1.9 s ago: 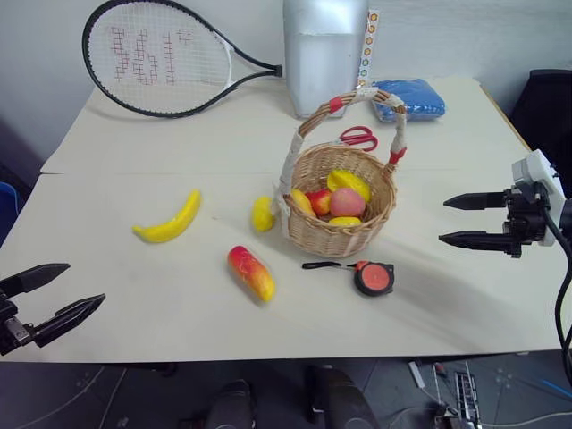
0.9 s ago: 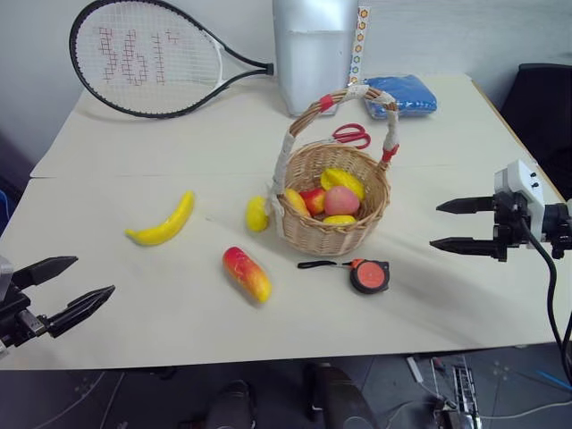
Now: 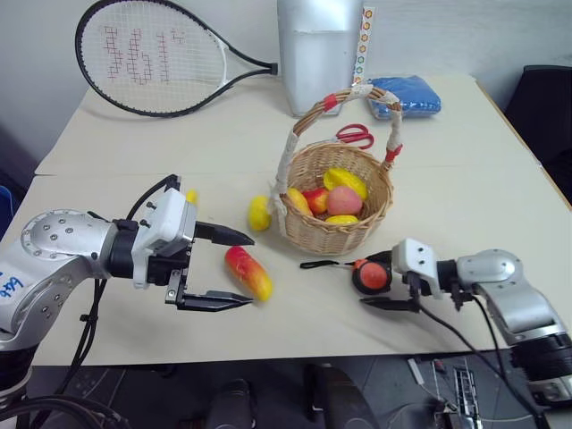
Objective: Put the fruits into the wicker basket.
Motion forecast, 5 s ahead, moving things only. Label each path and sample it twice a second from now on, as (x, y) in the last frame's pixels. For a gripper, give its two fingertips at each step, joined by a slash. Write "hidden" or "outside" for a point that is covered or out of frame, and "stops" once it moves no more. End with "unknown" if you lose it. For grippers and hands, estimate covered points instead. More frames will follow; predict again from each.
orange and black tape measure: (372, 277) (422, 276) (492, 274) (482, 276) (496, 281) (491, 278) (495, 281) (499, 284) hidden (503, 283) (500, 283)
yellow banana: (168, 223) (173, 222) hidden (159, 226) (168, 222) (166, 222) (180, 196) (279, 122) (333, 154) (338, 180) (336, 180)
red and yellow mango: (248, 273) (253, 271) (245, 273) (242, 275) (251, 273) (249, 272) (254, 270) (257, 271) stops
yellow lemon: (259, 213) (264, 213) (256, 213) (252, 214) (262, 212) (259, 211) (264, 210) (267, 211) stops
wicker basket: (336, 185) (341, 186) (330, 185) (327, 185) (339, 185) (335, 184) (339, 184) (344, 185) stops
left gripper: (256, 242)/(255, 300) (265, 237)/(264, 297) (277, 228)/(278, 286) (173, 216)/(195, 255) (130, 209)/(159, 236) (155, 217)/(175, 234) (179, 196)/(194, 210) (270, 126)/(280, 147) (331, 132)/(335, 157) (307, 117)/(309, 155) (198, 197)/(198, 242)
right gripper: (365, 259)/(359, 300) (411, 261)/(407, 290) (483, 260)/(467, 273) (417, 201)/(408, 247) (367, 201)/(370, 262) (363, 197)/(363, 255) (369, 198)/(364, 251) (386, 199)/(370, 249) (408, 212)/(383, 259) (416, 209)/(389, 254) (412, 225)/(397, 270)

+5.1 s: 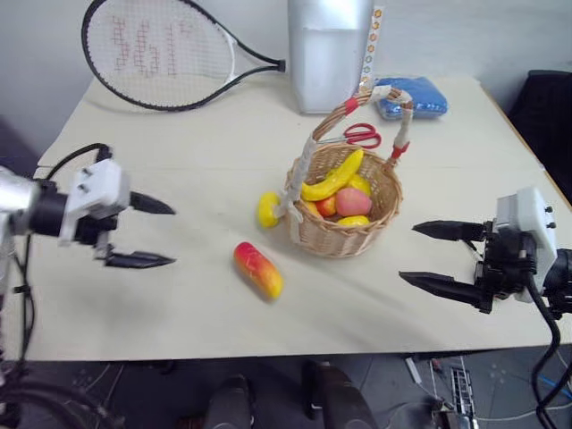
yellow banana: (335, 181) (341, 181) (338, 181) (344, 181) (345, 181) (347, 180) (341, 179) stops
red and yellow mango: (258, 269) (264, 270) (262, 270) (246, 204) (288, 139) (341, 147) (341, 190) stops
wicker basket: (346, 187) (350, 189) (348, 189) (353, 189) stops
left gripper: (176, 213)/(176, 260) (256, 245)/(235, 295) (275, 259)/(256, 292) (254, 192)/(249, 216) (290, 123)/(298, 142) (341, 128)/(347, 154) (291, 104)/(298, 142) (197, 184)/(206, 221) (248, 185)/(272, 205) (284, 196)/(291, 198) (273, 198)/(283, 208)
right gripper: (411, 228)/(399, 273) (406, 234)/(399, 283) (395, 241)/(385, 290) (398, 230)/(386, 279) (414, 189)/(389, 233) (412, 195)/(387, 238) (414, 196)/(387, 236) (406, 200)/(382, 243) (400, 204)/(378, 247) stops

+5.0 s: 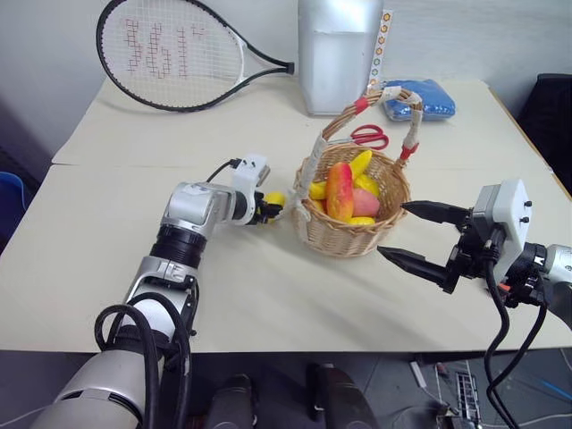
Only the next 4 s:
yellow banana: (342, 178) (351, 176) (347, 179) (340, 183) (335, 184) (332, 185) (327, 183) (365, 169) (418, 150)
red and yellow mango: (340, 191) (343, 194) (337, 197) (333, 207) (330, 211) (327, 212) (322, 211) (354, 192) (398, 166)
yellow lemon: (273, 206) (273, 138) (328, 138) (326, 166) (318, 174) (315, 175) (310, 174) (348, 155) (402, 130)
wicker basket: (353, 188) (361, 190) (355, 193) (350, 197) (346, 198) (343, 198) (337, 196) (372, 179) (421, 156)
left gripper: (273, 198)/(283, 208) (274, 131)/(288, 152) (331, 123)/(340, 153) (309, 125)/(316, 164) (249, 132)/(255, 180) (234, 166)/(242, 223) (252, 164)/(266, 220) (261, 155)/(277, 209) (270, 149)/(285, 204)
right gripper: (400, 206)/(376, 248) (405, 207)/(379, 249) (412, 206)/(385, 248) (414, 206)/(386, 246) (427, 201)/(398, 236) (430, 180)/(398, 202) (400, 164)/(375, 174) (427, 155)/(415, 160) (483, 144)/(474, 149)

